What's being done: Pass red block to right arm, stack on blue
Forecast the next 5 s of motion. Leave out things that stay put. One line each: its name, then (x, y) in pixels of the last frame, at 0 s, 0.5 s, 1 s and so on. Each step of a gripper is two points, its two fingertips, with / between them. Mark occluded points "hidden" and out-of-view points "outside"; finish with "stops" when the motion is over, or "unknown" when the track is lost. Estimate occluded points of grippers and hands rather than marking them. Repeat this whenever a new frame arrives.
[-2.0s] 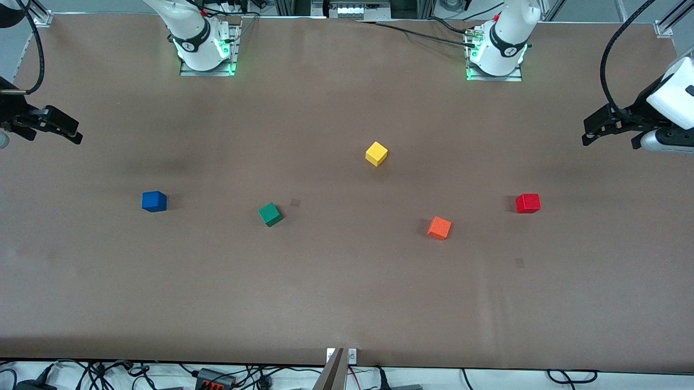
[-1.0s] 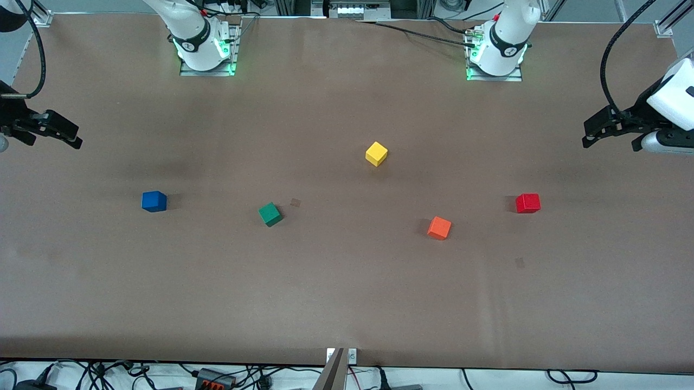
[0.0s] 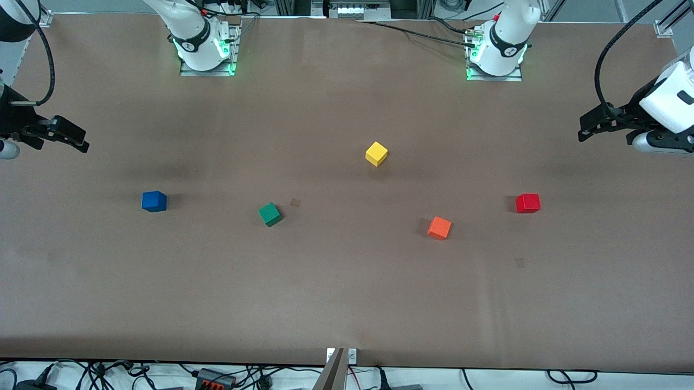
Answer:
red block: (528, 203) (528, 203) (528, 203) (528, 203) (528, 203) (528, 203) (530, 206) (541, 212) (525, 208) (477, 196) (428, 199)
robot's left gripper: (581, 137)/(625, 141) (573, 160)/(613, 161) (556, 201)/(590, 201) (531, 207)/(561, 208) (518, 205)/(546, 206) (516, 204)/(537, 205) (519, 206)/(535, 208) (539, 209)/(554, 220) (523, 202)/(530, 219) (476, 184)/(476, 205) (424, 187)/(424, 210)
robot's right gripper: (43, 146)/(84, 149) (46, 146)/(87, 149) (45, 146)/(87, 149) (46, 147)/(87, 149) (48, 148)/(89, 150) (48, 148)/(89, 150) (52, 147)/(93, 149) (69, 149)/(107, 150) (147, 163)/(169, 160) (189, 165)/(195, 161) (215, 175)/(208, 171)

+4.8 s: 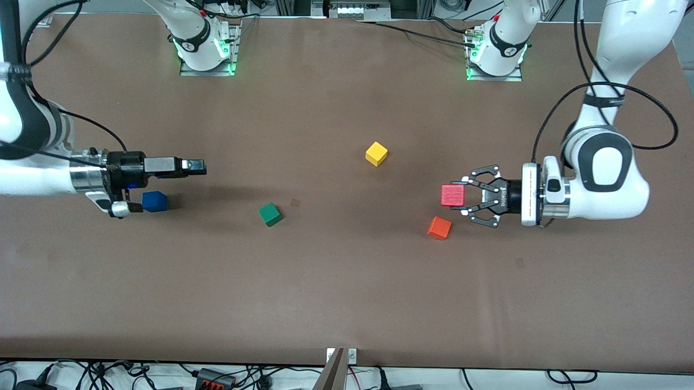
red block: (453, 195) (397, 205) (367, 201) (336, 198) (313, 195) (314, 198) (314, 200) (315, 201) (315, 202) (314, 204) (302, 210)
robot's left gripper: (451, 185)/(451, 207) (393, 195)/(395, 218) (338, 195)/(344, 218) (316, 191)/(324, 212) (307, 187)/(315, 208) (307, 189)/(315, 210) (307, 193)/(316, 214) (307, 193)/(316, 214) (308, 194)/(317, 215) (307, 184)/(322, 218) (319, 192)/(334, 227)
robot's right gripper: (206, 169)/(204, 164) (228, 172)/(219, 167) (272, 173)/(268, 169) (289, 186)/(291, 180) (302, 192)/(310, 183) (304, 198)/(314, 188) (307, 202)/(317, 192) (313, 205)/(321, 197) stops

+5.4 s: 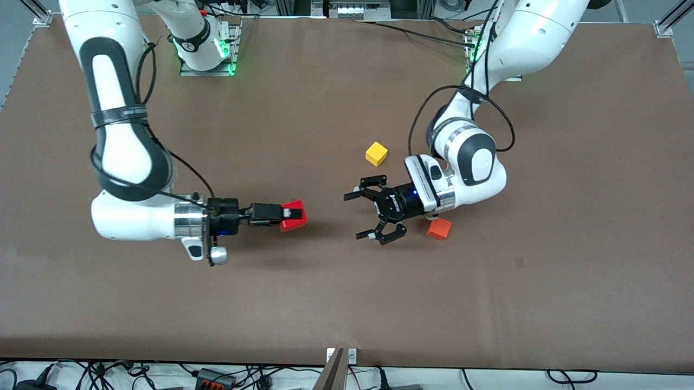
red block: (293, 216) (230, 216) (187, 207) (149, 195) stops
robot's left gripper: (345, 200)/(356, 235) (393, 194)/(395, 231) (424, 185)/(423, 221) (455, 169)/(462, 201) (511, 160)/(543, 179) (564, 142)/(607, 145) (598, 138)/(642, 135) stops
robot's right gripper: (295, 217)/(299, 213) (226, 220)/(234, 217) (181, 209)/(196, 206) (140, 195)/(157, 193) (134, 197)/(152, 196) (136, 199)/(154, 198) (135, 199)/(152, 198) (136, 199)/(153, 199) (136, 199)/(154, 199) (128, 194)/(156, 194) (100, 190)/(134, 190)

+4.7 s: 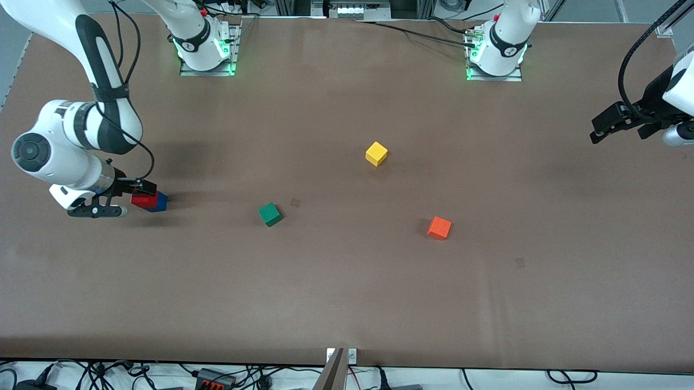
robot's right gripper: (121, 193)/(152, 193) (82, 188)/(119, 188) (38, 173)/(82, 175) (30, 171)/(74, 174) (15, 169)/(58, 172) (22, 168)/(65, 171) (31, 150)/(73, 152) (33, 150)/(75, 153) (34, 151)/(77, 154) (36, 152)/(79, 154) (45, 153)/(87, 154)

